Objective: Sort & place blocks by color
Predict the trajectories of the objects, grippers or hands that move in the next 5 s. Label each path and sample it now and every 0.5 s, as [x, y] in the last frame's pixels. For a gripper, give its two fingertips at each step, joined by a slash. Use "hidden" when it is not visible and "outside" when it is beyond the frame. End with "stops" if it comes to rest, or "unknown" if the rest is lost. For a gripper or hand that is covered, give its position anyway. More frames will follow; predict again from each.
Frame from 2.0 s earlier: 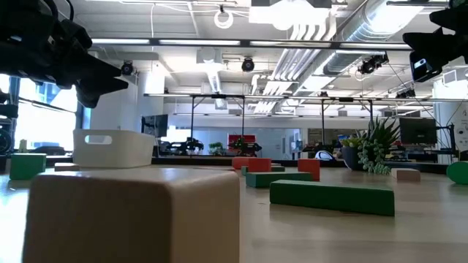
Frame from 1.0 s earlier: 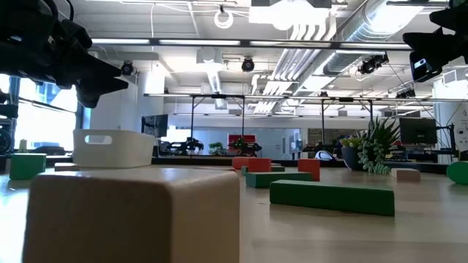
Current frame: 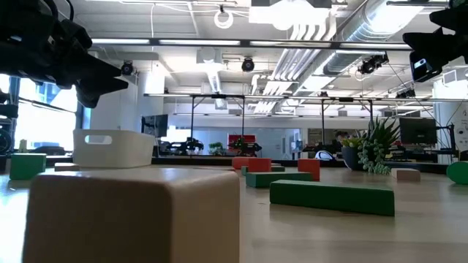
robot's right gripper: [430, 19]/[405, 37] [430, 19]/[405, 37] [430, 19]/[405, 37] [430, 19]/[405, 37] [430, 19]/[405, 37] [430, 19]/[405, 37] [430, 18]/[405, 38] [404, 33]/[390, 51] [395, 17]/[384, 35] outside/[381, 15] outside

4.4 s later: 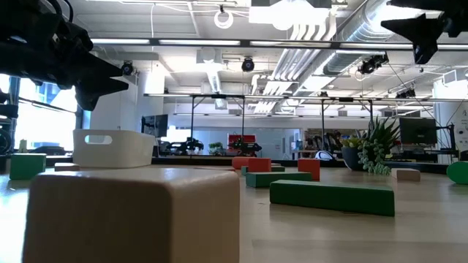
red cube block: [309, 169] [309, 169] [309, 169] [309, 169] [309, 169] [309, 169] [309, 169] [309, 169] [310, 160] [337, 112] [429, 69]
robot's right gripper: [390, 1]/[382, 20] outside outside [323, 30]/[325, 48] [314, 97]/[315, 103] [300, 140]/[303, 139] [303, 169]/[308, 166] [304, 169]/[306, 169] [307, 164]/[310, 165] [324, 104]/[326, 110] [422, 57]/[419, 70]

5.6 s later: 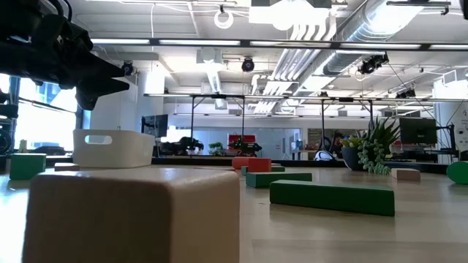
robot's left gripper: [130, 85]/[127, 76] [130, 85]/[127, 76] [130, 85]/[127, 75] [130, 86]/[127, 75] [128, 77]/[126, 66] [121, 84]/[123, 73] [112, 94]/[119, 83] [83, 121]/[89, 115] [58, 138]/[61, 136] [44, 156]/[43, 159] [43, 166]/[41, 173]

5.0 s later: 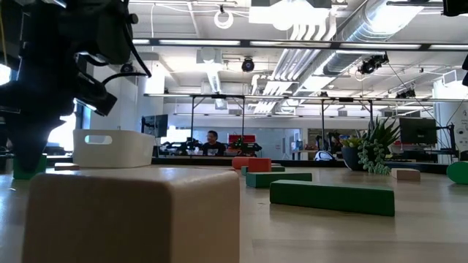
green cube block: [30, 167] [38, 159] [79, 122] [126, 102] [127, 109] [126, 115] hidden hidden hidden hidden hidden
robot's left gripper: [43, 166]/[41, 173] [44, 167]/[41, 170] [93, 122]/[92, 120] [131, 104]/[136, 103] [131, 109]/[137, 108] [122, 112]/[130, 111] [119, 112]/[129, 112] [128, 112]/[138, 110] [143, 108]/[152, 104] stops
robot's right gripper: outside [461, 65]/[462, 80] [423, 35]/[425, 55] [359, 7]/[362, 26] [319, 28]/[325, 40] [292, 48]/[299, 55] [278, 82]/[287, 88] [262, 91]/[273, 98] [263, 93]/[276, 98] [258, 137]/[272, 138] [262, 146]/[276, 147]

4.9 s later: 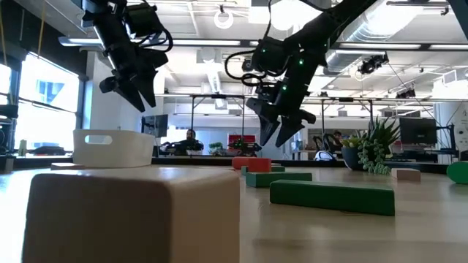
long plain wooden plank: [264, 167] [264, 167] [265, 167] [265, 148] [264, 118] [241, 99] [223, 75] [218, 67] [213, 58] stops
robot's left gripper: [144, 107]/[153, 104] [144, 107]/[153, 104] [145, 107]/[153, 104] [145, 107]/[154, 104] [146, 107]/[156, 102] [172, 89]/[180, 76] [191, 69]/[197, 52] [194, 64]/[200, 47] [200, 54]/[202, 44] [203, 51]/[205, 44] [204, 52]/[206, 44]
robot's right gripper: [262, 144]/[276, 145] [264, 164]/[278, 163] [268, 170]/[275, 169] [279, 157]/[286, 156] [270, 120]/[276, 120] [254, 104]/[259, 104] [237, 83]/[242, 84] [227, 68]/[231, 68] stops

